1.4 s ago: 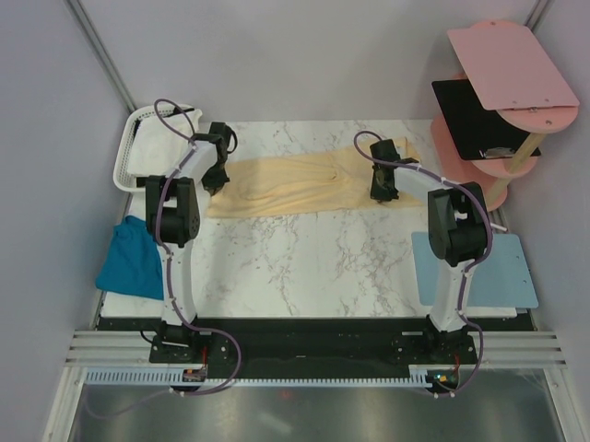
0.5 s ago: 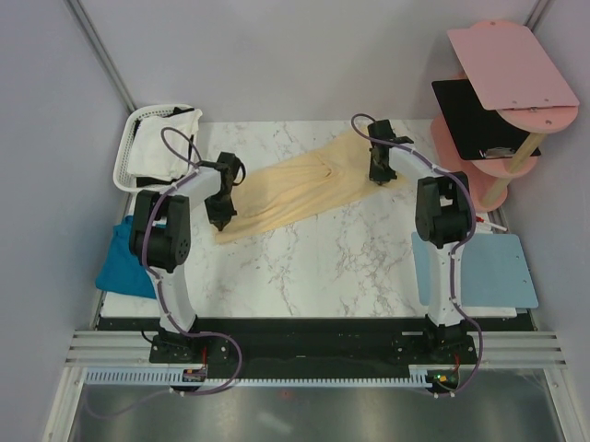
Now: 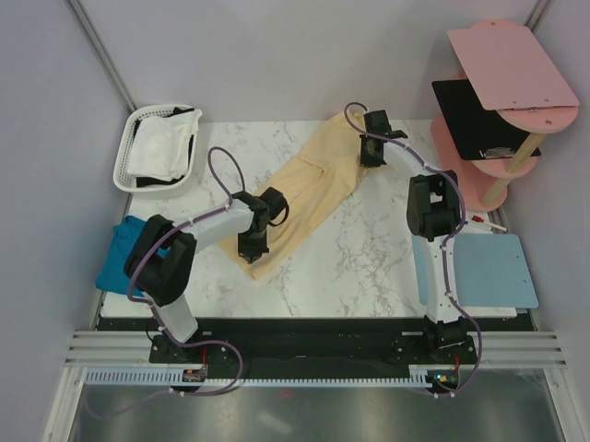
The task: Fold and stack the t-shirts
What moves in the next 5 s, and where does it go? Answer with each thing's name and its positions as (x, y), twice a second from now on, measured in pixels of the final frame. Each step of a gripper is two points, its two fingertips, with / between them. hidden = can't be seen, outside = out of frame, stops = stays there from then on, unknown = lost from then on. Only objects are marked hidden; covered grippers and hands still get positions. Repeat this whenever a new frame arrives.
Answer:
pale yellow t-shirt: (307, 189) (307, 189) (307, 189) (307, 189) (310, 192) (319, 202) (330, 218) stops
robot's left gripper: (250, 260)/(250, 260) (231, 223)/(262, 217) (227, 220)/(253, 207) (224, 218)/(251, 206) (223, 222)/(249, 210) (223, 223)/(249, 211) (234, 226)/(261, 216) (272, 198)/(293, 192) (282, 199)/(301, 193) (294, 200)/(294, 200) (333, 215)/(333, 215)
robot's right gripper: (367, 166)/(367, 166) (349, 190)/(367, 195) (301, 253)/(317, 256) (262, 271)/(277, 274) (268, 272)/(268, 272) (314, 295)/(314, 295) (350, 300)/(376, 303) (362, 226)/(393, 233) (360, 182)/(383, 190) (376, 163)/(393, 171) (379, 158)/(379, 158)

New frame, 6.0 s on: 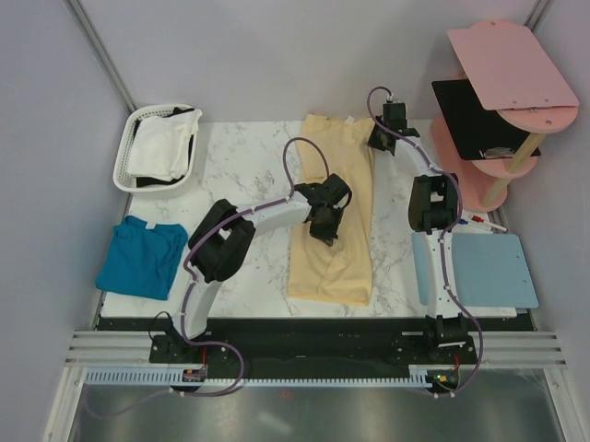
robot's left gripper: (331, 243)/(331, 243) (305, 251)/(327, 254) (313, 285)/(324, 284) (320, 285)/(331, 284) (330, 289)/(330, 289) (326, 286)/(326, 286) (321, 293)/(322, 293) (302, 280)/(328, 282) (288, 272)/(315, 270) (291, 278)/(314, 273) (298, 289)/(303, 287)
robot's right gripper: (371, 144)/(371, 144) (371, 144)/(371, 144) (371, 143)/(371, 143) (371, 143)/(371, 143) (371, 143)/(371, 143) (371, 143)/(371, 143) (369, 142)/(372, 143) (369, 154)/(392, 163) (368, 199)/(392, 207) (368, 270)/(387, 278) (359, 293)/(368, 298)

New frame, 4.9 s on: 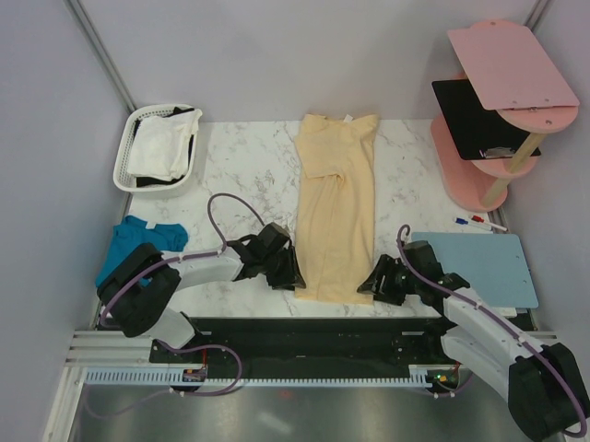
pale yellow t-shirt: (336, 209) (337, 199) (337, 189) (336, 179) (336, 176) (336, 176) (336, 176) (335, 180) (332, 181) (329, 179) (330, 174)
robot's left gripper: (296, 287)/(305, 285) (299, 289)/(299, 289) (304, 241)/(304, 241) (304, 206)/(304, 206) (296, 191)/(314, 186) (277, 205)/(302, 199) (282, 230)/(302, 223) (298, 229)/(298, 229) (300, 255)/(300, 255) (298, 220)/(298, 220) (298, 167)/(298, 167)
robot's right gripper: (358, 291)/(371, 298) (364, 296)/(364, 296) (365, 250)/(365, 250) (365, 203)/(365, 203) (361, 188)/(367, 190) (366, 171)/(393, 179) (366, 226)/(387, 235) (362, 234)/(362, 234) (365, 252)/(365, 252) (364, 217)/(364, 217) (359, 167)/(359, 167)

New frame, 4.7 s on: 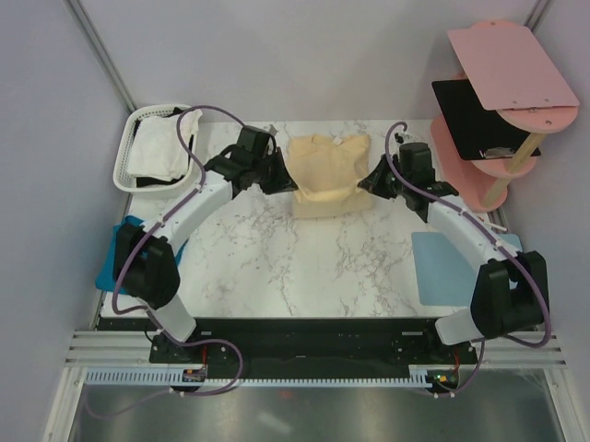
pale yellow t-shirt: (329, 176) (331, 173) (333, 168) (333, 166) (333, 165) (322, 186) (314, 202) (313, 204) (313, 204) (313, 204) (313, 199)
robot's left gripper: (296, 187)/(296, 187) (302, 153)/(302, 153) (295, 145)/(295, 145) (280, 173)/(298, 162) (309, 204)/(317, 201) (303, 223)/(303, 223) (256, 241)/(283, 236) (260, 205)/(286, 198) (269, 196)/(288, 191) (281, 196)/(281, 196) (281, 172)/(281, 172)
robot's right gripper: (362, 185)/(362, 185) (359, 156)/(359, 156) (354, 137)/(359, 139) (353, 140)/(375, 148) (364, 152)/(388, 160) (365, 173)/(389, 182) (359, 181)/(377, 186) (327, 178)/(342, 181) (330, 178)/(339, 180) (333, 176)/(333, 176) (338, 166)/(338, 166)

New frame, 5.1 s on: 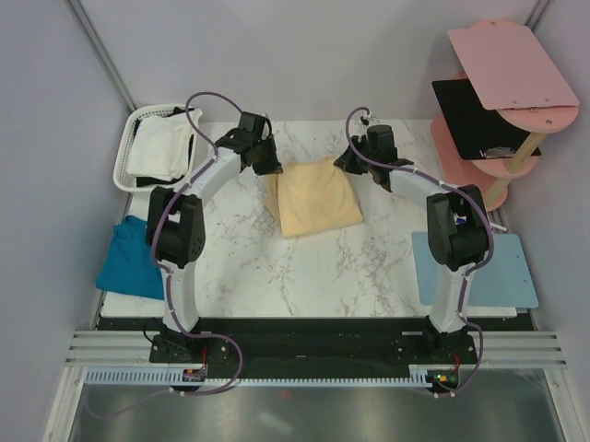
robot's left gripper: (281, 171)/(281, 171) (258, 188)/(280, 180) (291, 177)/(291, 177) (288, 186)/(288, 186) (262, 197)/(281, 192) (210, 234)/(234, 230) (175, 261)/(202, 258) (175, 265)/(175, 265) (194, 258)/(194, 258) (227, 230)/(241, 229) (185, 242)/(210, 238)
robot's right gripper: (338, 163)/(338, 163) (343, 165)/(367, 170) (341, 150)/(341, 150) (340, 173)/(340, 173) (346, 172)/(360, 176) (356, 183)/(380, 188) (356, 197)/(380, 203) (352, 202)/(375, 207) (352, 204)/(375, 209) stops

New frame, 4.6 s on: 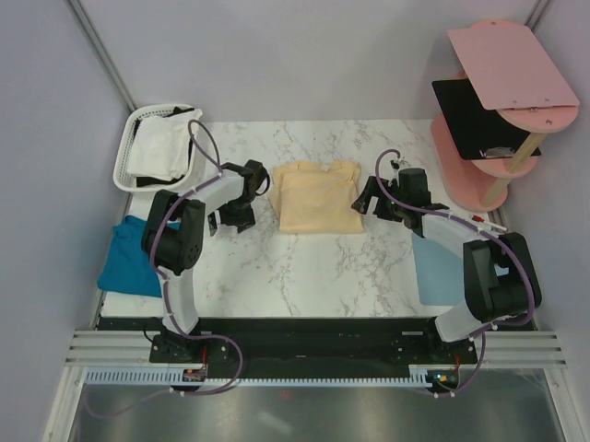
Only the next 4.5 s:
folded blue t-shirt: (141, 257) (139, 259) (137, 260) (175, 243) (215, 224) (228, 215) stops
robot's left gripper: (211, 234)/(236, 231) (176, 246)/(202, 240) (172, 250)/(173, 250) (198, 244)/(198, 244) (249, 207)/(250, 207) (269, 191)/(289, 187) (280, 181)/(296, 177) (279, 184)/(293, 179) (289, 183)/(289, 183) (285, 173)/(285, 173)
robot's right gripper: (353, 206)/(376, 211) (352, 208)/(375, 213) (351, 212)/(373, 217) (351, 213)/(373, 218) (351, 214)/(373, 219) (353, 209)/(376, 215) (349, 177)/(361, 182) (349, 177)/(353, 179) (349, 178)/(349, 178) (352, 168)/(352, 168)

